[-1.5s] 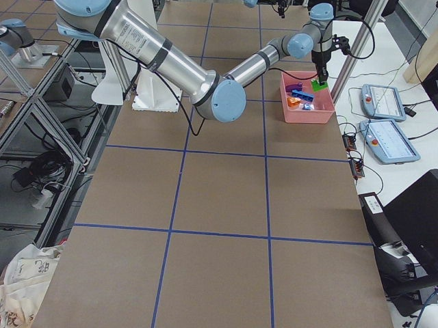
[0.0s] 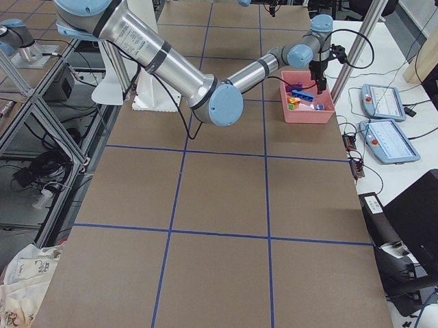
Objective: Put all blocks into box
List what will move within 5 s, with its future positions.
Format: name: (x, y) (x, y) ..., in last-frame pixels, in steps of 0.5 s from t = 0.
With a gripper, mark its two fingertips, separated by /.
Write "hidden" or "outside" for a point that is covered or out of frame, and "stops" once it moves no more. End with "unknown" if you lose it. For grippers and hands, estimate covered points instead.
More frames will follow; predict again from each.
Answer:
robot's left gripper: (273, 8)/(271, 18) (267, 0)/(265, 8) outside/(257, 3) outside outside stops
robot's right gripper: (312, 81)/(319, 94) (315, 113)/(322, 130) (295, 152)/(302, 172) (276, 173)/(282, 194) (273, 178)/(278, 199) (263, 188)/(264, 212) (243, 200)/(243, 225) (238, 207)/(237, 232) stops

